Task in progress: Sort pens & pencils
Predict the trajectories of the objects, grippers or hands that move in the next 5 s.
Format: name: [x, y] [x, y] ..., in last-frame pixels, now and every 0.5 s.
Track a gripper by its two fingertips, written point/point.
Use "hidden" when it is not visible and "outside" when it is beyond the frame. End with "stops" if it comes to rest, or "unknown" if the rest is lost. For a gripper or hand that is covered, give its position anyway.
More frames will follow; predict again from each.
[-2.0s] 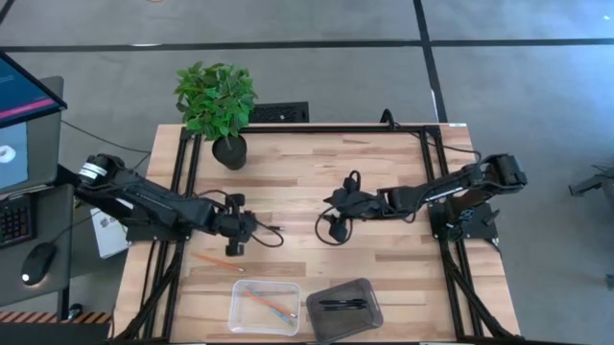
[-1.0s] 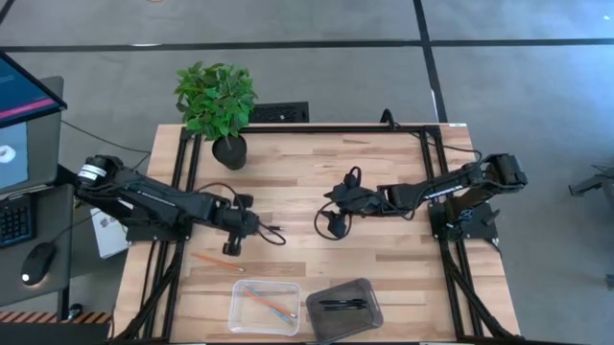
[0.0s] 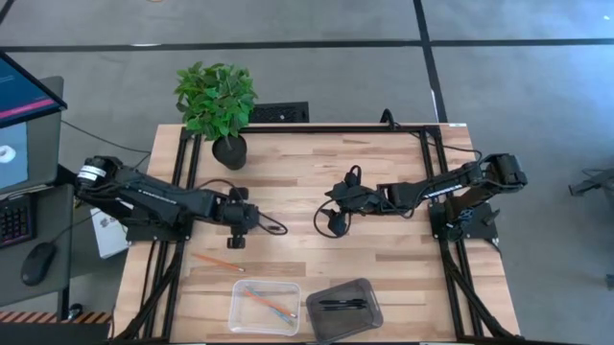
black pen with silver trim: [263, 226] [263, 226] [263, 226] [263, 226] [263, 225] [269, 216] [278, 203] [285, 194] [288, 194] stops
robot's left gripper: [252, 217]/[251, 224] [252, 218]/[251, 225] [251, 223]/[250, 229] [251, 225]/[250, 227] [253, 224]/[252, 226] [258, 217]/[258, 218] [270, 201]/[270, 202] [280, 196]/[280, 197] [285, 196]/[285, 197] stops
robot's right gripper: [319, 210]/[325, 194] [319, 210]/[325, 194] [319, 210]/[325, 195] [320, 210]/[325, 195] [320, 210]/[325, 194] [326, 205]/[333, 192] [311, 209]/[316, 193] [305, 207]/[309, 188] [303, 207]/[305, 187] [289, 211]/[290, 190] [288, 202]/[288, 194]

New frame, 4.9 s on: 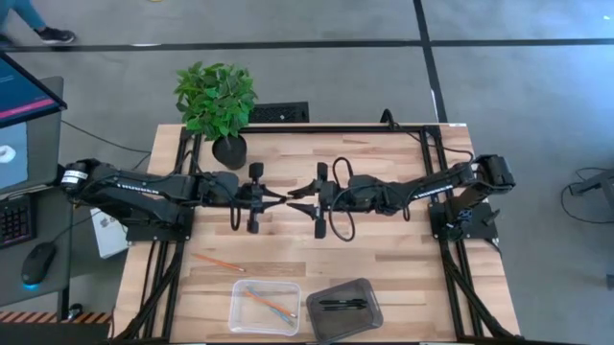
black pen with silver trim: [292, 197] [292, 197] [298, 198] [322, 224] [342, 267] hidden hidden hidden hidden hidden [330, 315]
robot's left gripper: [285, 198]/[285, 200] [285, 198]/[285, 201] [284, 196]/[284, 204] [265, 200]/[263, 213] [260, 193]/[259, 206] [258, 193]/[258, 206] [255, 194]/[255, 207] [250, 195]/[251, 208] [250, 195]/[251, 208] [242, 200]/[241, 213] [232, 197]/[230, 211]
robot's right gripper: [288, 205]/[288, 194] [288, 198]/[288, 194] [289, 200]/[289, 196] [313, 227]/[313, 223] [335, 276]/[335, 273] [345, 300]/[345, 297] [337, 301]/[337, 297] [331, 298]/[332, 294] [333, 305]/[333, 296] [320, 265]/[320, 253] [312, 225]/[311, 214]

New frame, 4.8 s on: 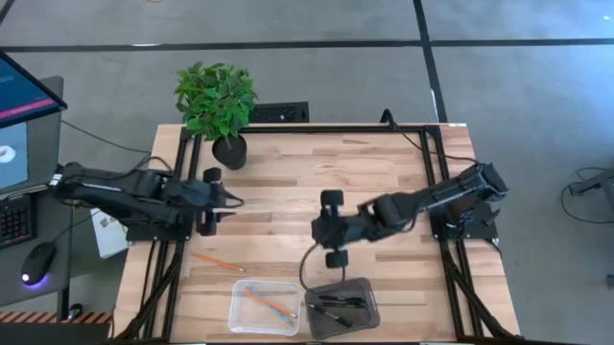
robot's left gripper: [237, 199]/[236, 212] [228, 197]/[226, 211] [229, 198]/[228, 212] [231, 199]/[229, 212] [235, 218]/[232, 231] [209, 231]/[208, 243] [205, 238]/[207, 249] [197, 243]/[198, 254] [195, 247]/[194, 256] [196, 252]/[195, 260] [196, 255]/[196, 258]
robot's right gripper: [313, 236]/[313, 224] [315, 219]/[314, 208] [331, 218]/[330, 208] [331, 204]/[331, 195] stops

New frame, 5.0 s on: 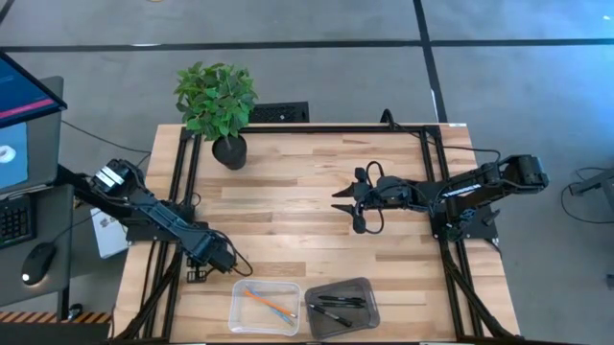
orange pencil: [219, 263] [219, 263] [221, 261] [224, 260] [233, 252] [243, 248] [261, 262] [261, 291] [267, 298] stops
robot's left gripper: [196, 255]/[196, 258] [197, 256]/[197, 256] [200, 255]/[200, 255] [215, 251]/[215, 251] [225, 246]/[225, 246] [238, 238]/[238, 238] [243, 269]/[242, 269] [239, 285]/[239, 285] [244, 292]/[244, 292] [237, 281]/[237, 281] [241, 275]/[239, 280]

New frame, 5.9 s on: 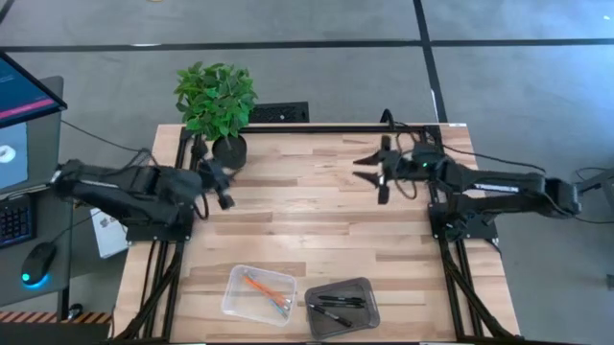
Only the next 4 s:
robot's left gripper: [241, 164]/[243, 170] [217, 152]/[220, 156] [214, 156]/[217, 160] [227, 165]/[230, 170] stops
robot's right gripper: [351, 174]/[351, 164] [380, 170]/[381, 161] [392, 180]/[393, 170] [388, 183]/[389, 174] stops

